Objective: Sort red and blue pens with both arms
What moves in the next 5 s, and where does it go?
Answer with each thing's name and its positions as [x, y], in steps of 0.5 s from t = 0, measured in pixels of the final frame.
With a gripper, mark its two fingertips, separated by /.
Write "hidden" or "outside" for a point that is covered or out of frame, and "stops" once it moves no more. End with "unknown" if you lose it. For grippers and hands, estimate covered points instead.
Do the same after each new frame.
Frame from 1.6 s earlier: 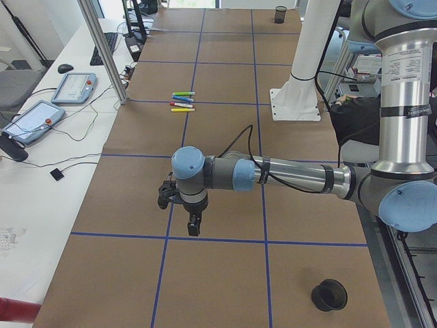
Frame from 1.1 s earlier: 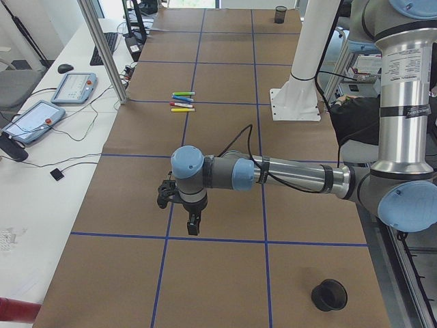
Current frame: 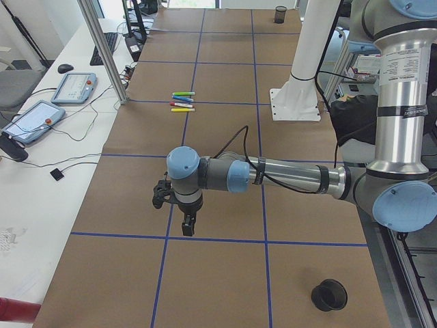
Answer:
robot's left gripper: [191, 232]/[196, 209] [174, 212]/[181, 190] [172, 172]/[178, 154] [186, 132]/[189, 117] [187, 114]/[189, 102] [184, 106]/[187, 94] [186, 104]/[189, 94] [183, 105]/[187, 97] [183, 103]/[186, 97] [182, 105]/[185, 100] [183, 106]/[185, 102]

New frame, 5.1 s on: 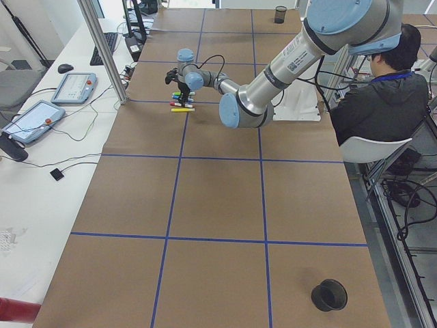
white pen with red caps: [182, 105] [182, 105] [182, 105] [181, 104] [180, 103] [179, 102] [177, 106] [174, 109] [177, 119] [189, 142] [204, 173]
robot's left gripper: [183, 107]/[186, 102] [185, 108]/[188, 103] [186, 108]/[189, 104] [187, 108]/[188, 105] [187, 108]/[188, 106] [184, 104]/[185, 102] [183, 99]/[184, 97] [182, 106]/[182, 104] [181, 121]/[182, 118] [197, 142]/[197, 138] [213, 180]/[213, 176]

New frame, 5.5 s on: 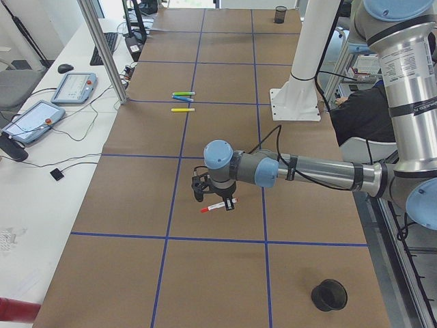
white pen with red caps: [219, 205] [234, 227] [258, 244] [287, 258] [309, 269] [323, 274] [334, 278] [339, 280] [344, 283] [346, 285] [343, 287]
robot's left gripper: [228, 205]/[227, 201] [243, 227]/[242, 223] [265, 242]/[264, 237] [300, 257]/[298, 252] [323, 266]/[320, 261] [335, 269]/[332, 264] [344, 275]/[341, 270] [350, 278]/[347, 273] [354, 280]/[350, 275] [358, 283]/[355, 278] [355, 286]/[351, 281]

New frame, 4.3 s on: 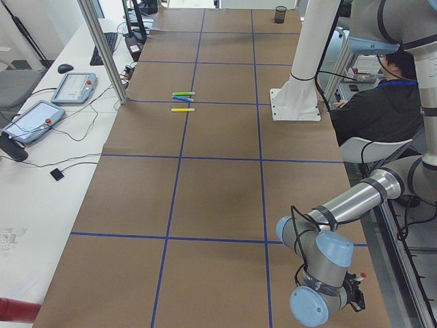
white pen with red caps: [347, 284] [344, 286] [342, 288] [340, 290] [342, 291] [343, 292] [343, 293] [341, 294] [339, 294] [337, 296] [334, 298]
robot's left gripper: [357, 282]/[354, 277] [357, 285]/[354, 279] [351, 288]/[347, 282] [350, 288]/[346, 283] [352, 288]/[349, 282] [353, 290]/[349, 284] [353, 291]/[349, 285] [351, 293]/[347, 287] [348, 292]/[344, 287] [346, 294]/[341, 286] [342, 303]/[328, 281]

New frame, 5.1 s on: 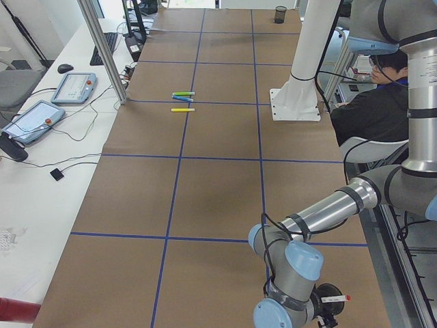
robot's left gripper: [332, 307]/[318, 280] [275, 302]/[265, 269] [225, 270]/[225, 238] [188, 236]/[196, 210] [171, 214]/[179, 191] [167, 196]/[174, 174] [159, 176]/[165, 155] [154, 170]/[164, 152] [153, 175]/[164, 159] stops
robot's right gripper: [217, 5]/[217, 3] [216, 5]/[217, 2] [210, 12]/[212, 9] [204, 26]/[205, 21] [200, 45]/[200, 39] [199, 58]/[200, 51] [195, 68]/[196, 61] [192, 79]/[193, 71] [181, 88]/[184, 79] [179, 95]/[183, 86] [182, 100]/[186, 92]

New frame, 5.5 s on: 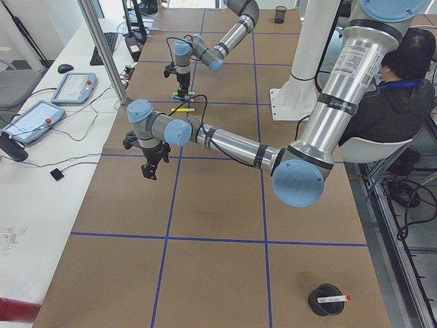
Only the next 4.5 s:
blue pen: [182, 98] [182, 98] [182, 98] [182, 98] [183, 98] [183, 97] [183, 89] [182, 80] [185, 66] [189, 46]
robot's left gripper: [155, 179]/[166, 163] [157, 177]/[168, 161] [157, 176]/[168, 160] [157, 176]/[168, 159] [156, 175]/[167, 159] [156, 175]/[167, 159] [156, 175]/[167, 159] [156, 175]/[167, 158] [156, 173]/[167, 156] [156, 166]/[167, 149]
robot's right gripper: [184, 101]/[187, 95] [185, 101]/[188, 96] [187, 101]/[189, 97] [188, 101]/[190, 97] [189, 101]/[190, 99] [189, 101]/[190, 99] [189, 100]/[190, 98] [189, 88]/[190, 86] [190, 69]/[190, 68] [196, 46]/[197, 45]

